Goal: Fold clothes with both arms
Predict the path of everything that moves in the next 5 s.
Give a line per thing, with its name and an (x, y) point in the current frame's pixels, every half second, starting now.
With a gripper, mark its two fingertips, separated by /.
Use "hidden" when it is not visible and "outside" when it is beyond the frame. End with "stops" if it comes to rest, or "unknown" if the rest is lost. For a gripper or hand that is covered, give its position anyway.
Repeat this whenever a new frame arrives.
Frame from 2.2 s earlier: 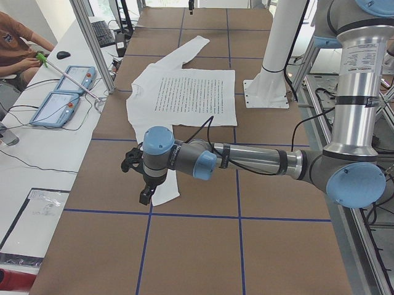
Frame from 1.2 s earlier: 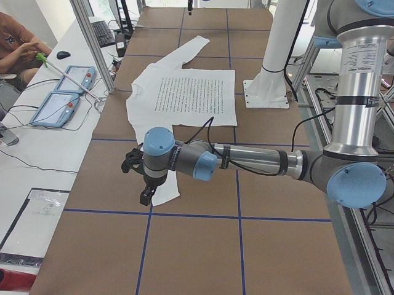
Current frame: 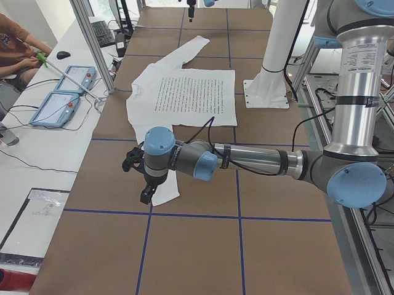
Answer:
robot's right gripper: (191, 24)/(193, 20) (195, 31)/(198, 27) (198, 35)/(200, 31) (197, 36)/(200, 33) (197, 37)/(199, 33) (197, 37)/(199, 34) (198, 36)/(199, 36) (198, 35)/(198, 35) (187, 36)/(187, 36) (164, 49)/(164, 49) (153, 73)/(153, 73)

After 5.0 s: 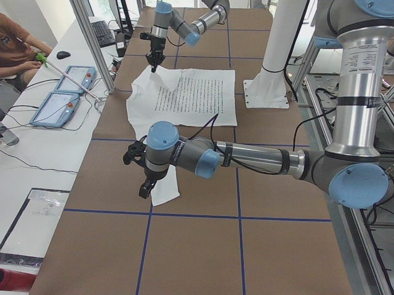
robot's left gripper: (146, 195)/(159, 176) (147, 194)/(159, 175) (148, 190)/(160, 171) (152, 190)/(161, 172) (149, 199)/(155, 183) (153, 202)/(158, 188) (152, 206)/(157, 192) (151, 206)/(157, 193) (152, 206)/(157, 193) (153, 206)/(158, 193) (156, 201)/(157, 197)
robot's right gripper: (153, 71)/(153, 71) (158, 88)/(158, 88) (157, 95)/(163, 95) (152, 84)/(163, 83) (157, 63)/(166, 62) (159, 59)/(168, 58) stops

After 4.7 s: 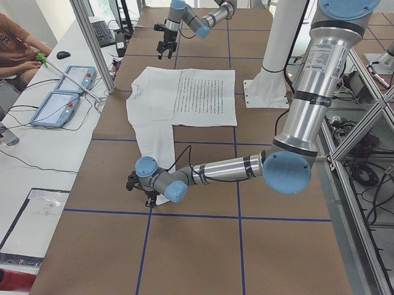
white long-sleeved shirt with printed text: (176, 109) (176, 107) (177, 105) (178, 102) (180, 99) (181, 97) stops
robot's left gripper: (154, 205)/(158, 194) (156, 197)/(157, 196) (159, 161)/(159, 161) (169, 104)/(169, 104) (177, 70)/(177, 69) (183, 58)/(183, 58) (185, 58)/(185, 57) (184, 63)/(183, 55) (185, 70)/(184, 59) (186, 80)/(187, 68) (190, 82)/(192, 69)
robot's right gripper: (160, 59)/(169, 59) (160, 59)/(168, 58) (159, 50)/(168, 49) (164, 32)/(170, 30) (171, 23)/(175, 21) (172, 23)/(176, 20) (173, 23)/(176, 20) (173, 23)/(177, 21) (179, 35)/(184, 32) (198, 51)/(205, 49) (218, 62)/(226, 60)

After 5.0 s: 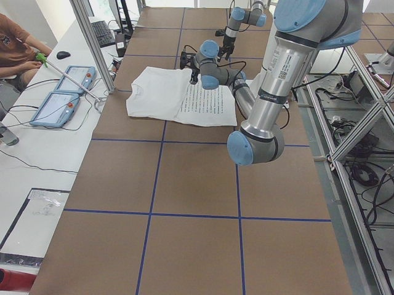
robot's left gripper: (190, 81)/(192, 69) (189, 84)/(190, 71) (189, 85)/(190, 73) (189, 86)/(190, 73) (189, 86)/(190, 73) (189, 87)/(190, 75) (193, 97)/(193, 84) (208, 110)/(207, 98) (219, 113)/(216, 101) (227, 118)/(223, 108) (233, 121)/(229, 112)
robot's right gripper: (217, 61)/(225, 59) (227, 67)/(235, 64) (231, 70)/(239, 67) (232, 72)/(238, 69) (231, 72)/(236, 70) (232, 72)/(233, 72) (231, 68)/(231, 68) (233, 64)/(233, 64) stops

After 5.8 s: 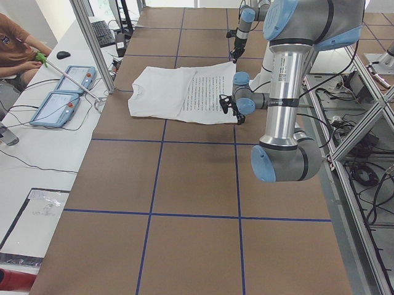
white long-sleeved shirt with printed text: (185, 94) (185, 94) (185, 93) (185, 93) (185, 92) (190, 90) (188, 90) (182, 92) (176, 92) (171, 92) (168, 92)
robot's left gripper: (238, 124)/(235, 116) (240, 124)/(237, 117) (240, 124)/(237, 118) (239, 121)/(239, 121) (240, 115)/(240, 115) (249, 101)/(249, 101) (246, 90)/(246, 90) (216, 93)/(216, 93) (183, 97)/(183, 97) (159, 105)/(159, 105) (147, 107)/(147, 107)
robot's right gripper: (234, 63)/(234, 63) (234, 62)/(234, 62) (233, 62)/(233, 62) (233, 62)/(233, 62) (233, 61)/(234, 61) (237, 60)/(237, 60) (231, 51)/(232, 51) (207, 52)/(207, 51) (181, 53)/(181, 53) (160, 58)/(160, 58) (154, 57)/(154, 57)

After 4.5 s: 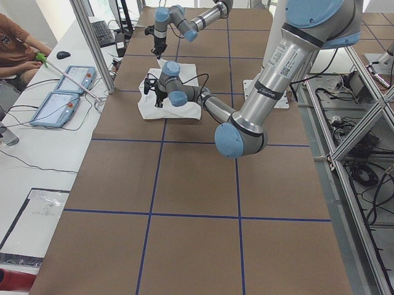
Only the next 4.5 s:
white long-sleeved shirt with printed text: (171, 92) (168, 92) (167, 92) (167, 93) (167, 93) (167, 93) (167, 93) (167, 93) (173, 90) (188, 84)
robot's left gripper: (157, 106)/(157, 105) (146, 107)/(146, 107) (142, 109)/(142, 109) (141, 111)/(141, 107) (147, 110)/(149, 97) (149, 112)/(151, 98) (149, 113)/(151, 99) (148, 113)/(150, 99) (149, 114)/(150, 100) (155, 109)/(157, 95)
robot's right gripper: (159, 58)/(159, 58) (154, 57)/(154, 57) (153, 60)/(153, 60) (151, 60)/(154, 59) (164, 57)/(173, 54) (182, 65)/(190, 62) (185, 67)/(191, 65) (188, 67)/(190, 66) (196, 61)/(196, 61) (223, 55)/(223, 55)

